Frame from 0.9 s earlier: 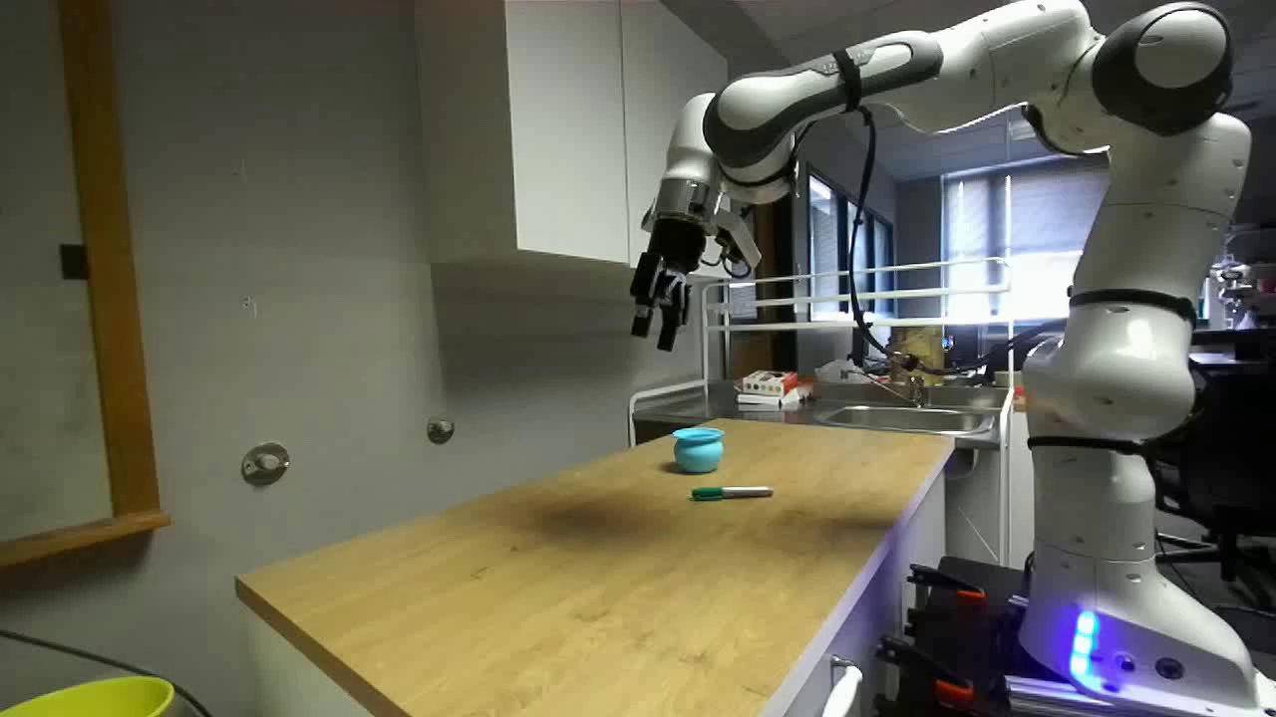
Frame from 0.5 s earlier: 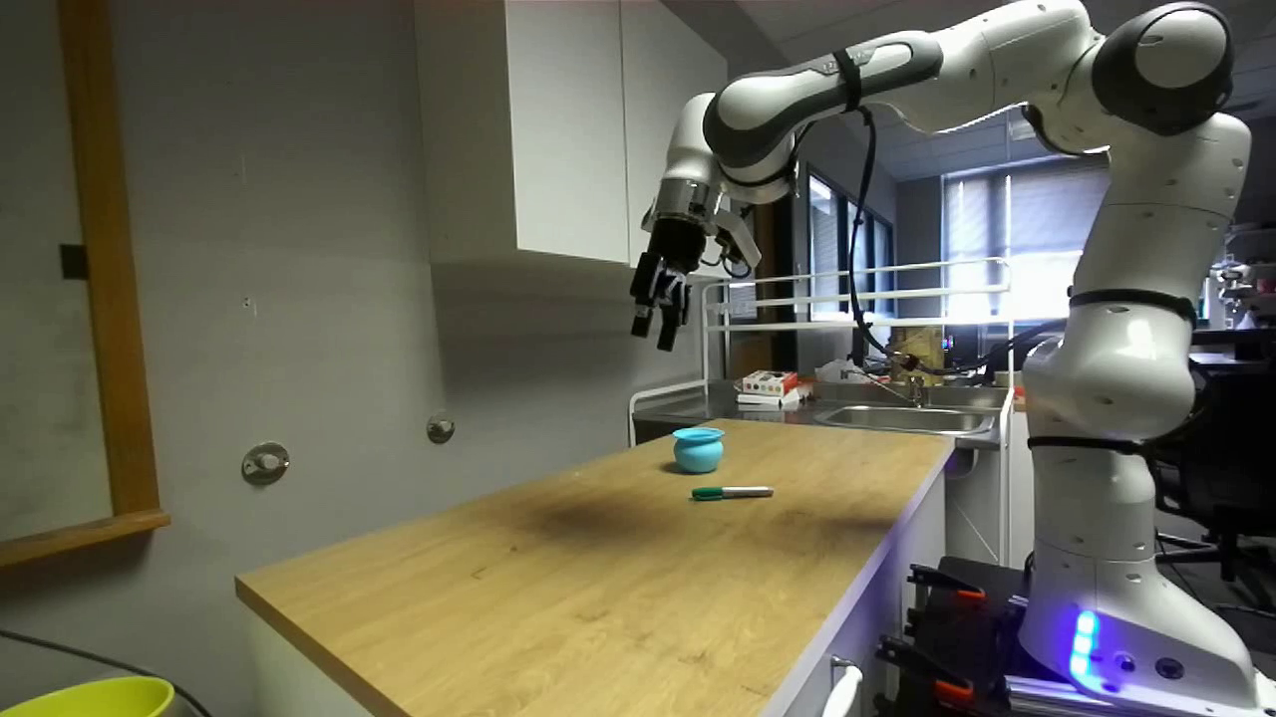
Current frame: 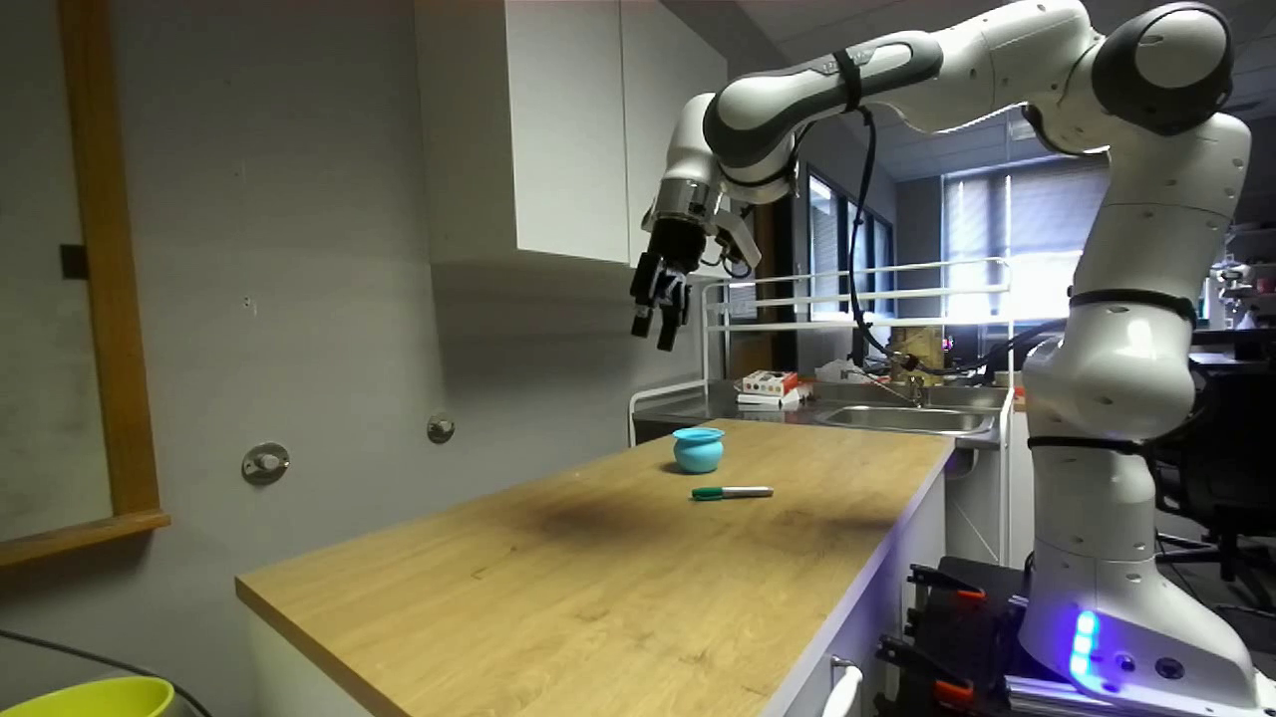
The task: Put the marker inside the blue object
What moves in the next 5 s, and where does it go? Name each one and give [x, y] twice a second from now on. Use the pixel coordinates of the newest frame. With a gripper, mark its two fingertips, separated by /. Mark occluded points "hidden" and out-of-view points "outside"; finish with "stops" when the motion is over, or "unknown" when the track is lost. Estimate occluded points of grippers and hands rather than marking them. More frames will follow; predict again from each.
green-capped marker: [732, 492] [732, 492] [732, 492] [732, 492] [732, 492] [732, 492] [732, 492] [732, 492] [725, 486] [696, 455] [670, 410]
gripper: [664, 349]/[640, 337] [669, 358]/[645, 349] [686, 386]/[660, 383] [716, 421]/[698, 427] [746, 444]/[735, 456] [727, 454]/[721, 467] [730, 478]/[726, 492] [736, 486]/[734, 497] [735, 489]/[734, 492] [702, 457]/[701, 459] [665, 407]/[662, 409]

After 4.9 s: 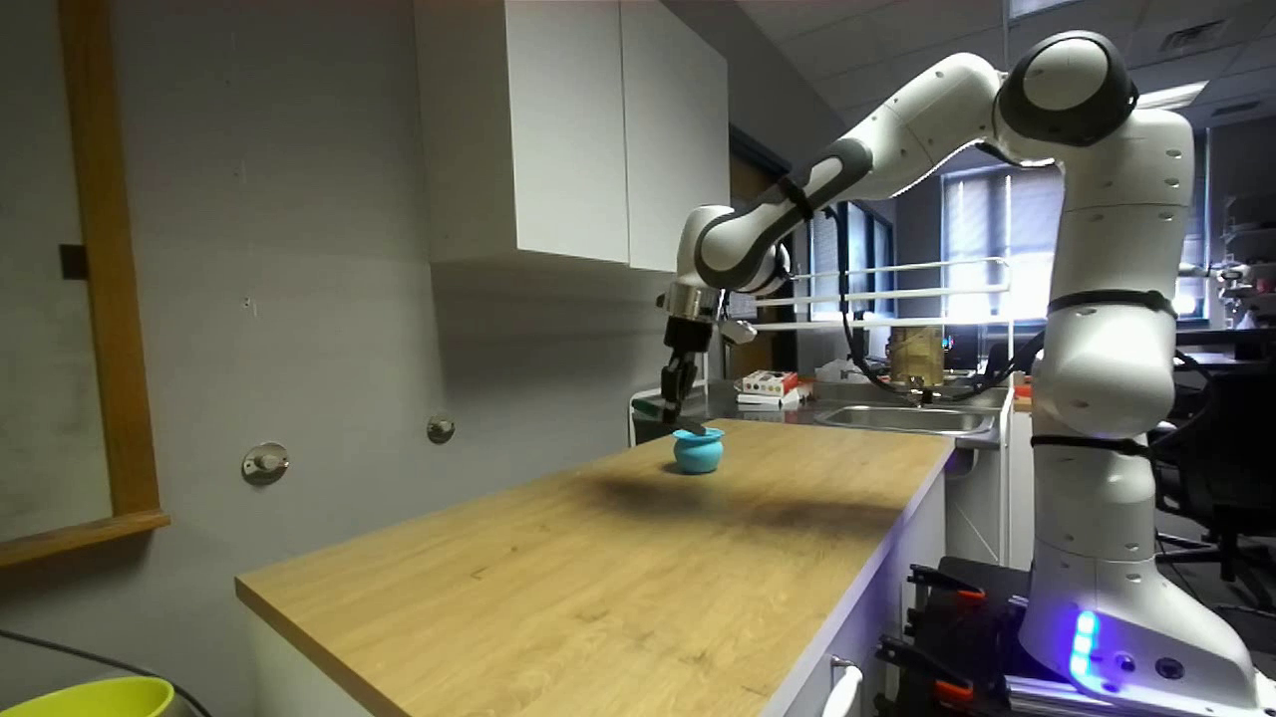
green-capped marker: [670, 418] [669, 388] [668, 358] [678, 369] [688, 379] [698, 389] [696, 396] [694, 404] stops
gripper: [672, 419]/[670, 421] [662, 384]/[658, 385] [672, 360]/[667, 361] [677, 366]/[671, 366] [681, 371]/[674, 371] [698, 384]/[690, 386] [703, 390]/[695, 392] [697, 395]/[689, 398] [703, 403]/[695, 405] [698, 409]/[691, 412] [691, 411]/[684, 414]

